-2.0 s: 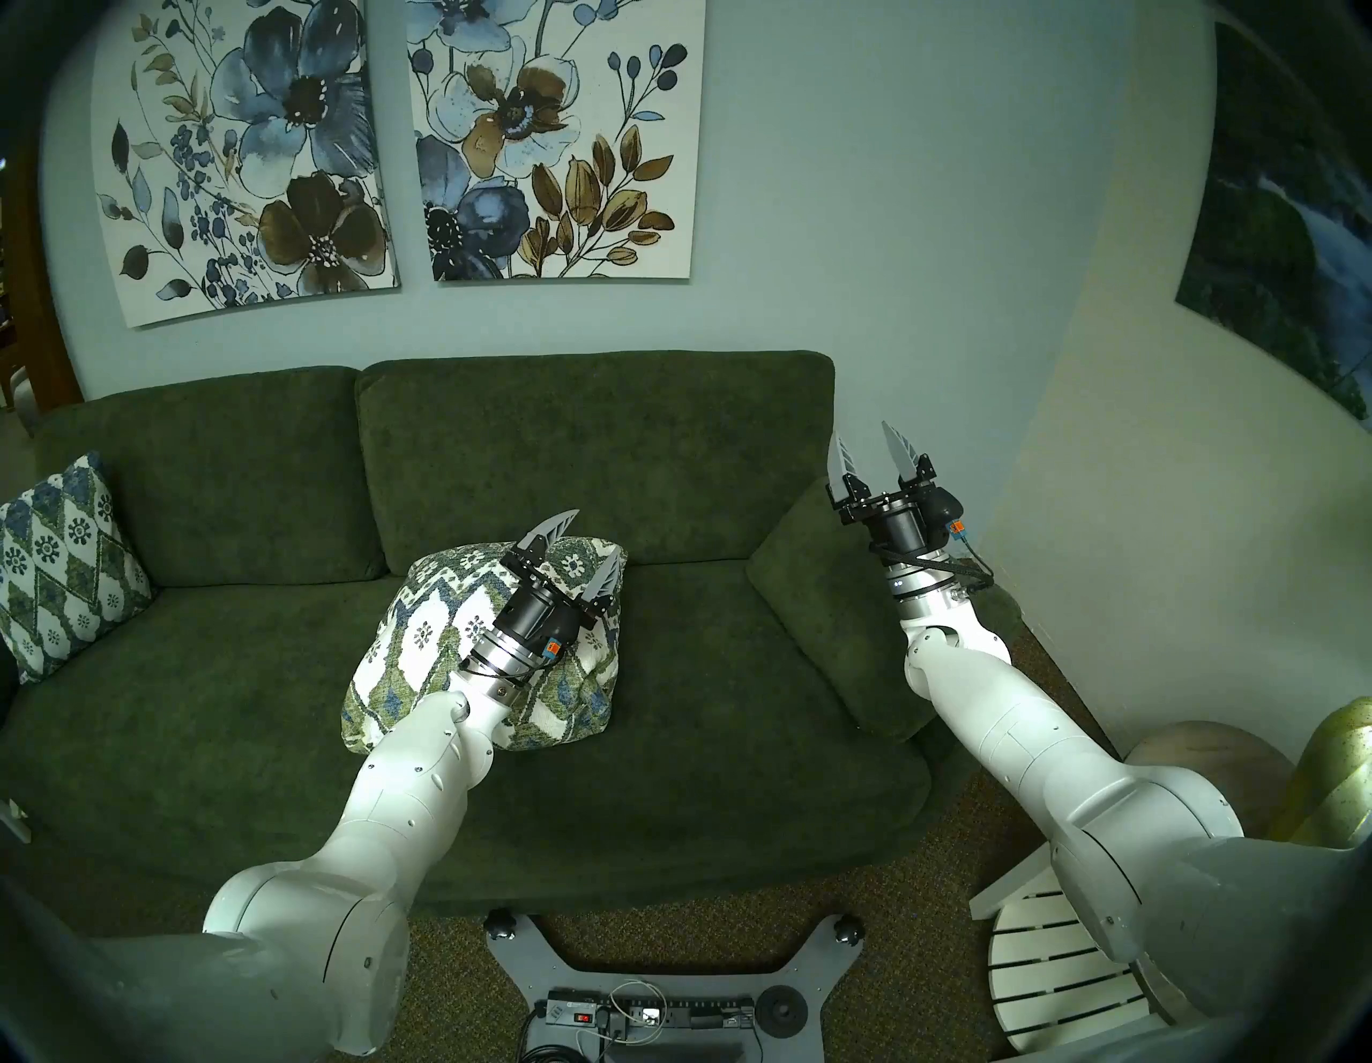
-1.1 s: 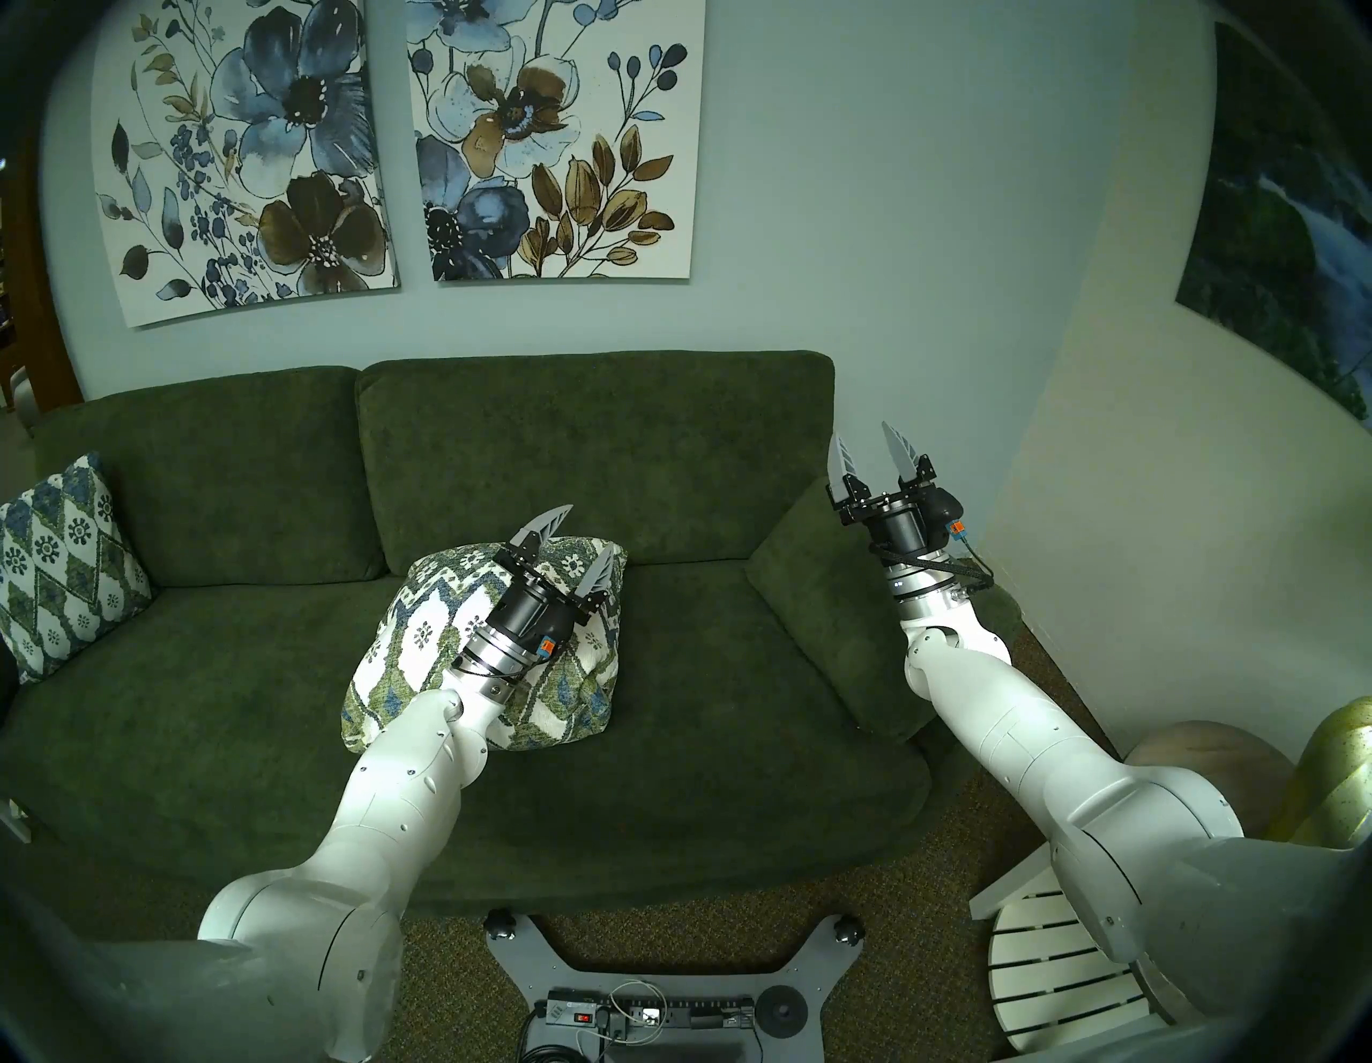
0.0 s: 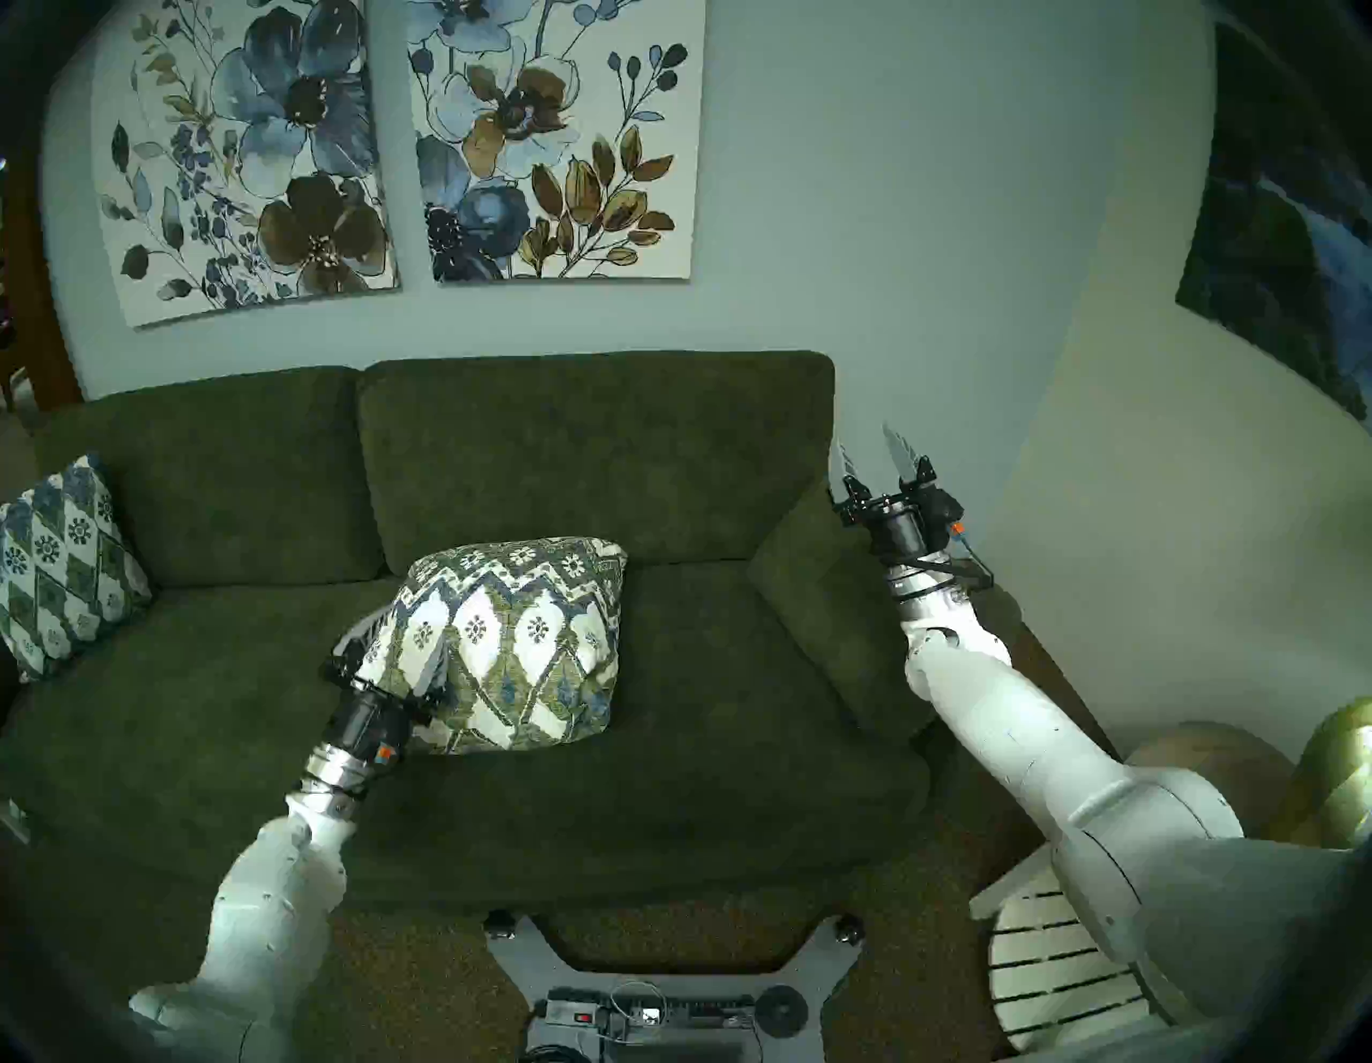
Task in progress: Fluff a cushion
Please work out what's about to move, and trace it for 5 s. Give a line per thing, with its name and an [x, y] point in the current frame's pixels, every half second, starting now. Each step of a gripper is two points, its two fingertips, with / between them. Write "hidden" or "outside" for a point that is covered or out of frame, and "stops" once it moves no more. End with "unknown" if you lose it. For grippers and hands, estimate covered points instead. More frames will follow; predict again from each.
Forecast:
robot's left gripper: [372, 645]/[424, 673] [340, 746]/[395, 772] [380, 779]/[435, 808] [380, 789]/[422, 827] [396, 753]/[421, 793] [304, 768]/[327, 805] [319, 725]/[343, 761] [329, 719]/[354, 757] [330, 619]/[356, 659] [365, 650]/[387, 694] [389, 663]/[390, 665]

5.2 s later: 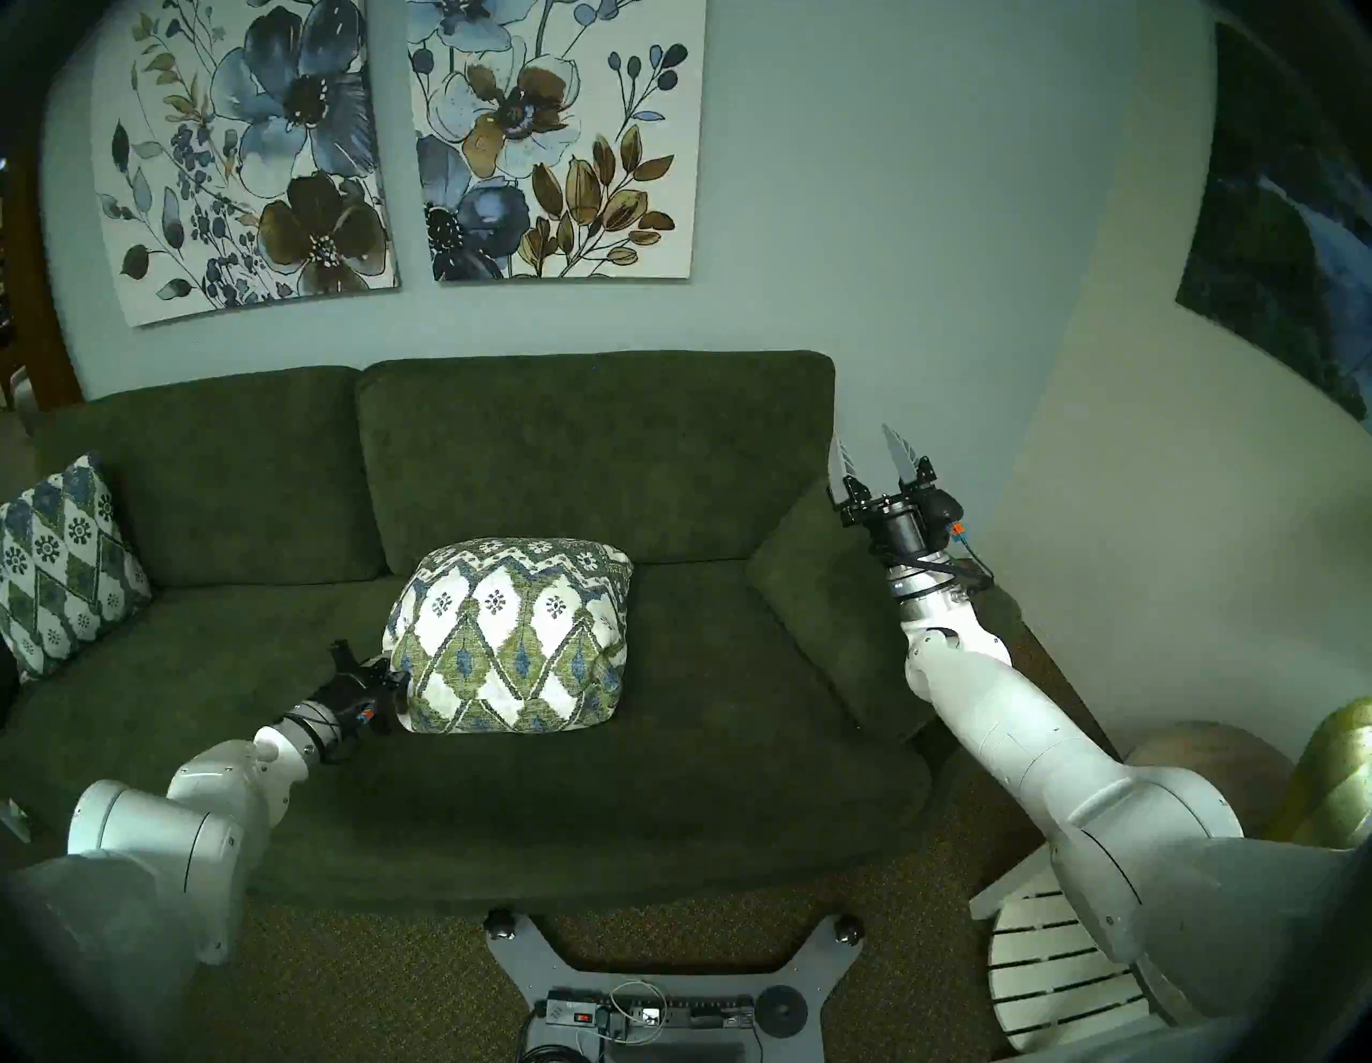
green and white patterned cushion: [510, 639] [544, 609] [602, 579] [680, 566] [748, 568] [720, 604] [665, 641] [632, 662] stops
robot's left gripper: [392, 662]/[393, 664] [448, 590]/[449, 591] [553, 532]/[554, 534] [711, 530]/[712, 532] [798, 509]/[799, 511] [733, 596]/[733, 598] [608, 666]/[609, 668] [572, 704]/[573, 706] stops
robot's right gripper: [896, 453]/[850, 465] [896, 453]/[850, 465] [896, 453]/[850, 465] [896, 454]/[850, 465] [896, 454]/[850, 465] [896, 454]/[850, 465] [896, 454]/[850, 465] [896, 454]/[850, 465] [832, 479]/[789, 500] [787, 621]/[750, 648] [793, 710]/[757, 741]

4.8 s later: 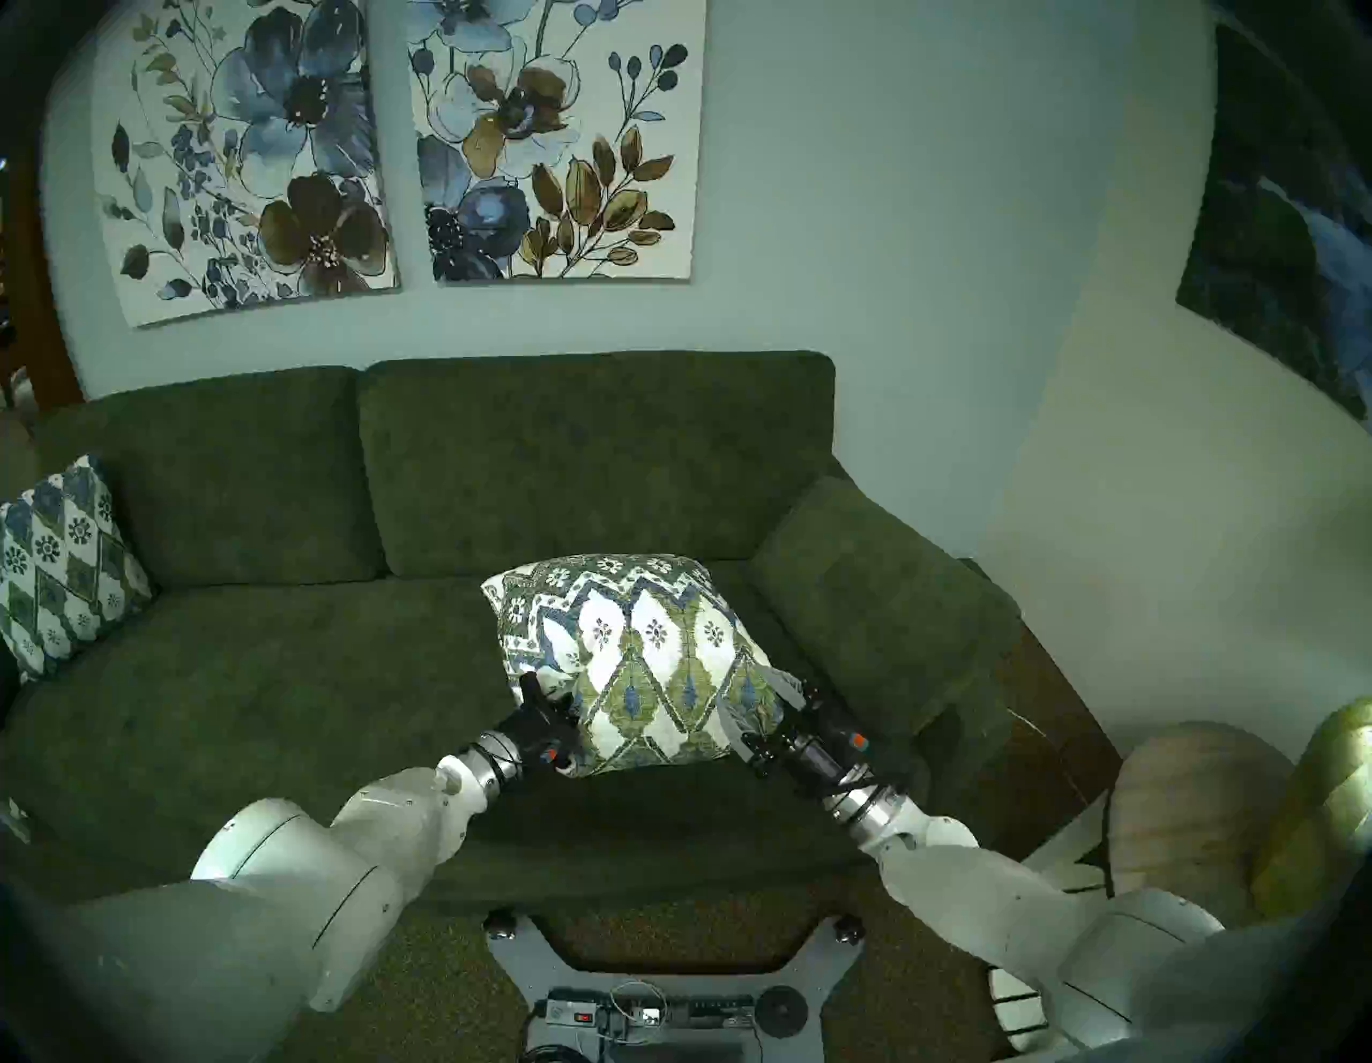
green and white patterned cushion: [632, 662] [632, 662] [630, 662] [624, 665] [623, 666] [617, 662] [614, 659] [606, 661] [581, 666] [567, 663] [566, 660]
robot's left gripper: [577, 696]/[577, 698] [576, 696]/[577, 698] [573, 699]/[573, 701] [555, 713]/[555, 715] [555, 714]/[555, 716] [554, 711]/[554, 713] [557, 706]/[558, 707] [545, 692]/[563, 727] [523, 787]/[543, 826] [520, 847]/[544, 896] [515, 821]/[539, 870]
robot's right gripper: [776, 688]/[741, 720] [824, 720]/[788, 750] [799, 738]/[764, 767] [813, 717]/[778, 740] [793, 725]/[757, 747] [766, 697]/[732, 718] [735, 692]/[734, 694] [723, 695]/[721, 696] [688, 697]/[686, 698] [666, 685]/[665, 687] [667, 680]/[666, 680]

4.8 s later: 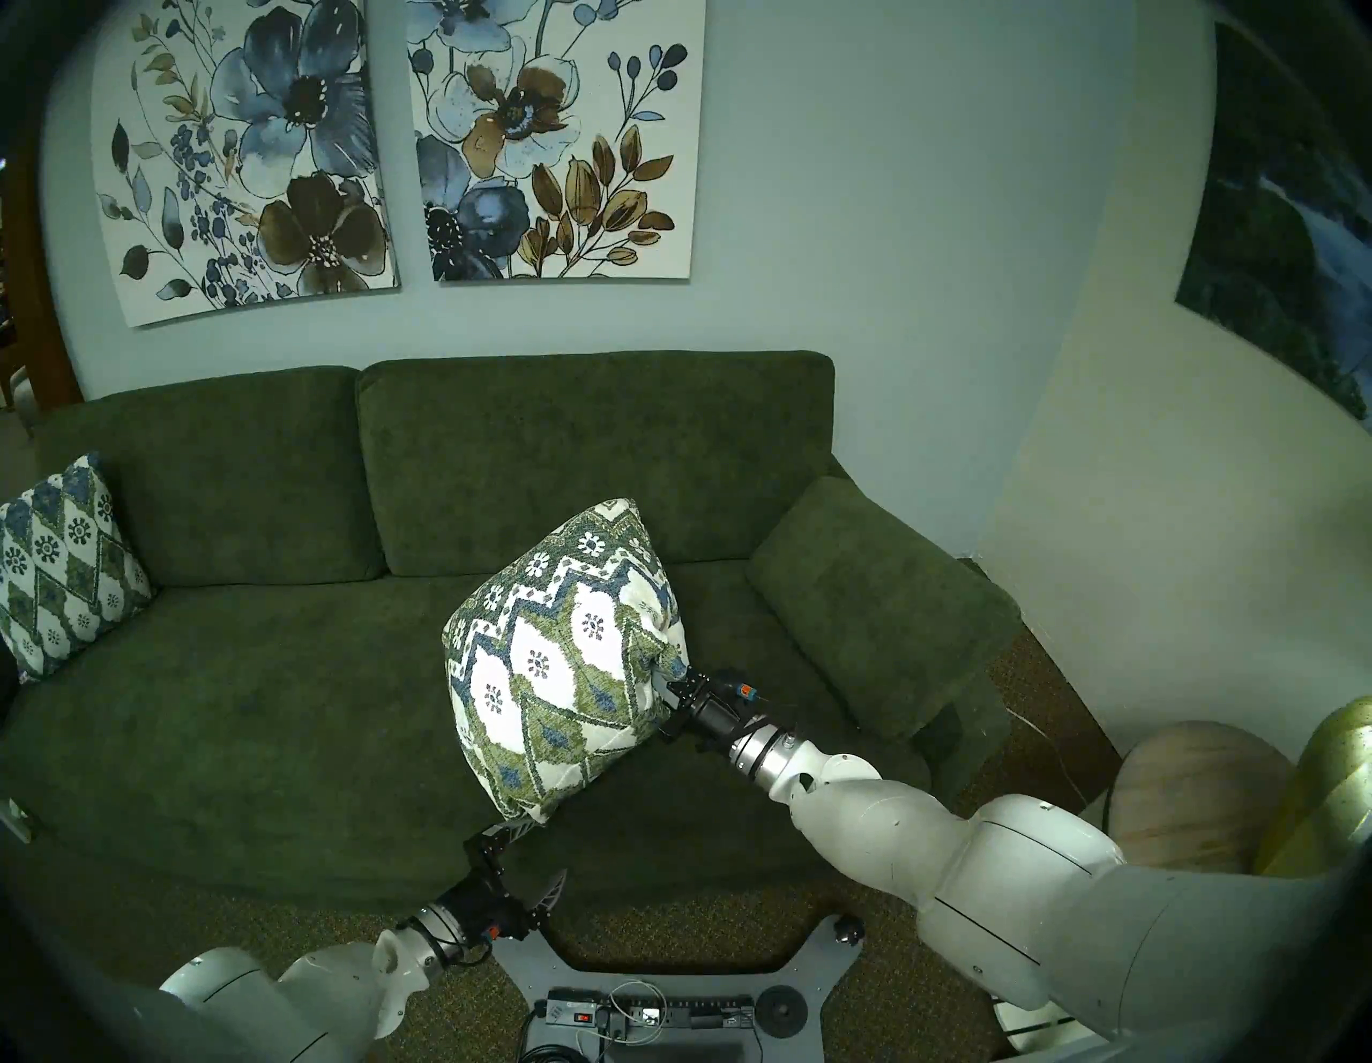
green and white patterned cushion: [566, 660] [565, 660] [564, 660] [564, 659] [562, 656] [561, 654] [560, 652] [562, 640] [560, 585] [562, 496] [570, 401]
robot's left gripper: [519, 837]/[543, 887] [483, 798]/[507, 844] [475, 799]/[501, 843] [469, 803]/[496, 844] [445, 804]/[470, 846] [490, 809]/[513, 853] [483, 784]/[504, 829] [492, 773]/[493, 775] [409, 632]/[410, 634] [392, 497]/[394, 499] [408, 387]/[410, 388]
robot's right gripper: [666, 680]/[665, 681] [666, 680]/[664, 681] [663, 682]/[662, 683] [667, 676]/[666, 677] [668, 671]/[667, 672] [671, 666]/[670, 666] [669, 664]/[668, 665] [673, 664]/[672, 665] [673, 566]/[672, 567] [678, 449]/[677, 450] [696, 327]/[694, 327]

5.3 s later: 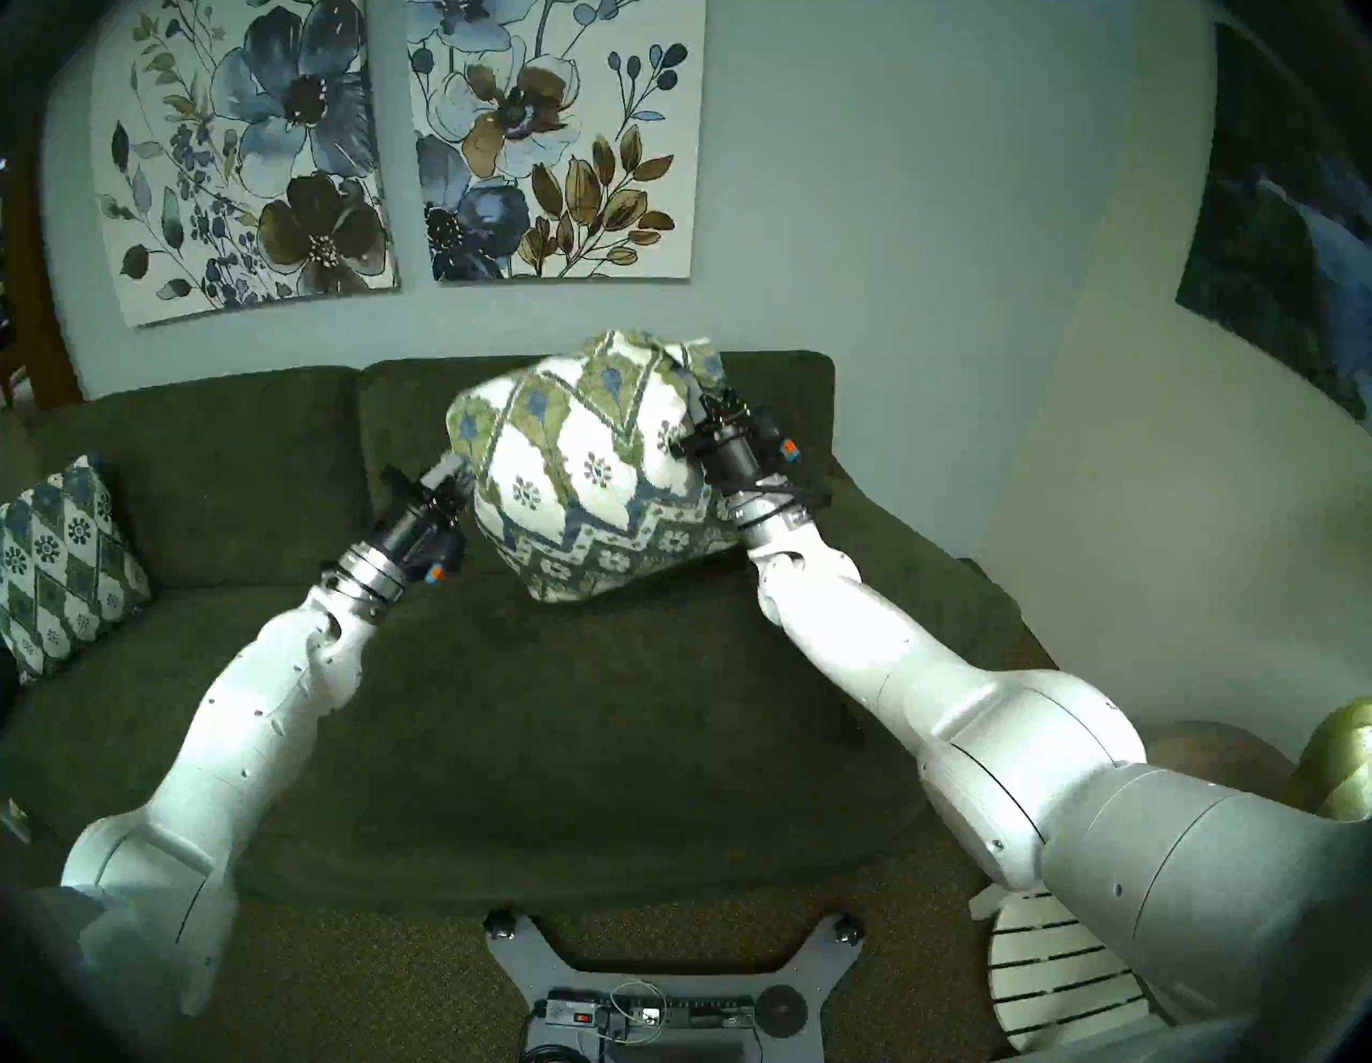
green and white patterned cushion: [600, 465] [622, 622] [635, 679] [632, 658] [621, 574] [607, 512] [601, 495] [606, 579] [624, 656] [635, 689] [638, 664]
robot's left gripper: [457, 474]/[459, 475] [497, 673]/[498, 675] [528, 764]/[528, 765] [508, 697]/[509, 698] [486, 581]/[488, 583] [471, 537]/[473, 538] [467, 514]/[469, 515] [470, 595]/[471, 596] [492, 721]/[493, 722] [521, 792]/[522, 794] [517, 715]/[518, 716]
robot's right gripper: [699, 387]/[698, 388] [713, 588]/[712, 589] [699, 698]/[698, 698] [692, 655]/[691, 655] [695, 515]/[694, 515] [686, 442]/[685, 442] [674, 397]/[673, 398] [679, 484]/[678, 484] [718, 638]/[717, 639] [724, 739]/[722, 739] [722, 670]/[721, 671]

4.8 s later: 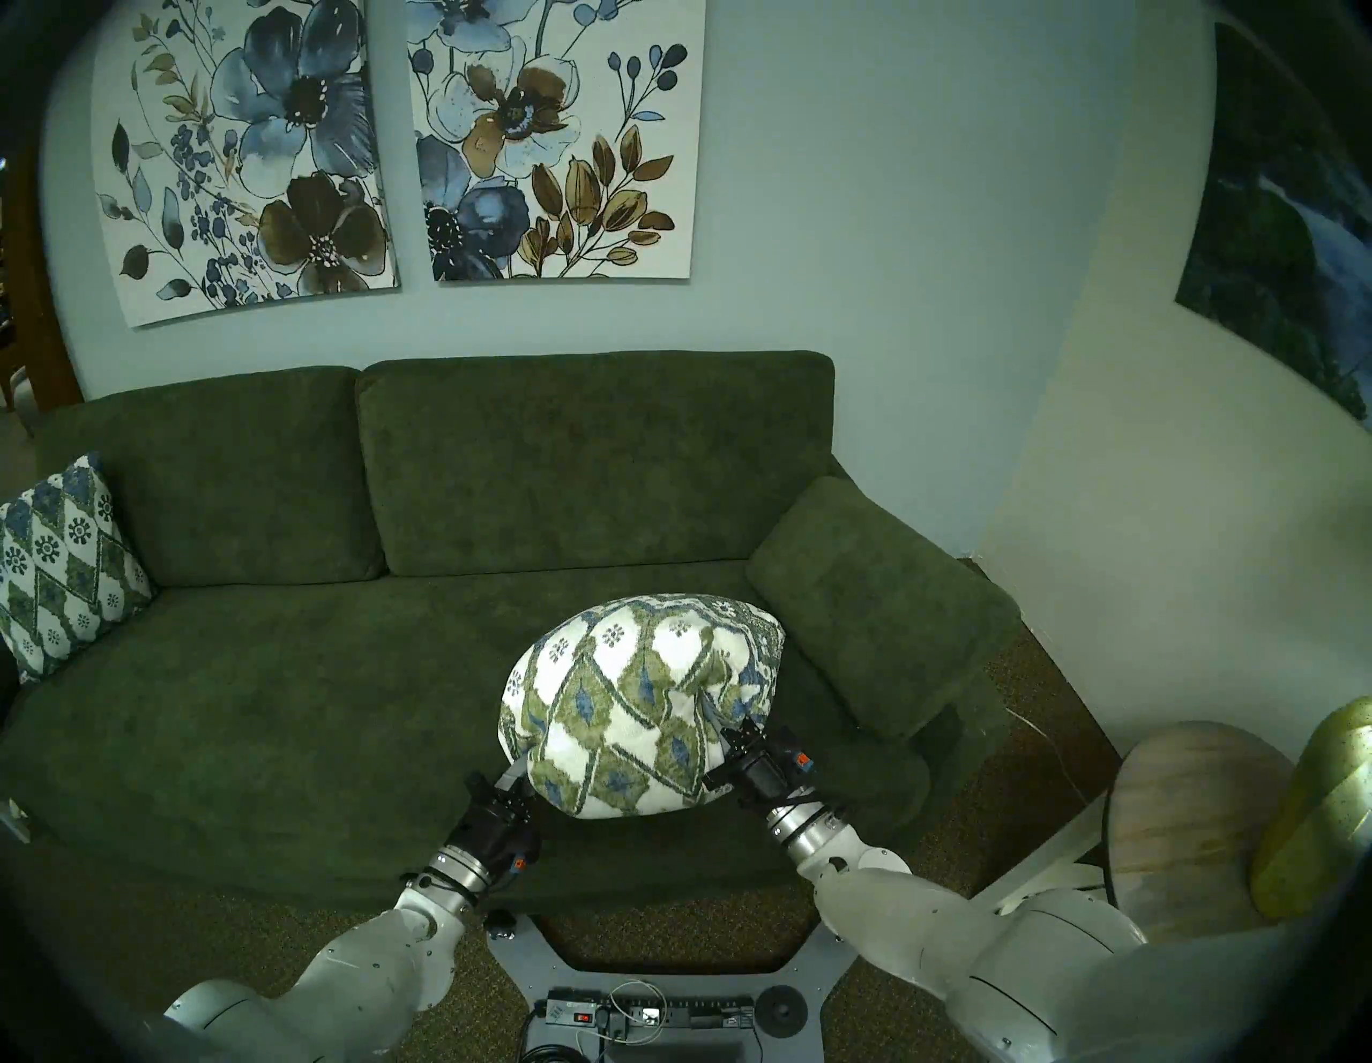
green and white patterned cushion: [641, 703] [635, 604] [620, 502] [607, 395] [615, 367] [639, 574] [639, 670] [642, 689] [645, 707] [647, 682] [647, 677]
robot's left gripper: [525, 780]/[526, 781] [493, 618]/[494, 619] [452, 499]/[454, 500] [428, 383]/[430, 384] [447, 335]/[450, 336] [491, 576]/[493, 577] [524, 734]/[524, 736] [531, 786]/[532, 788] [498, 696]/[499, 698] [483, 619]/[483, 621] [475, 639]/[476, 640]
robot's right gripper: [722, 730]/[721, 730] [738, 572]/[737, 572] [741, 463]/[740, 463] [743, 349]/[741, 349] [758, 265]/[757, 265] [742, 521]/[741, 522] [729, 682]/[728, 682] [725, 767]/[723, 768] [711, 775]/[710, 776] [698, 777]/[696, 778] [706, 767]/[705, 768]

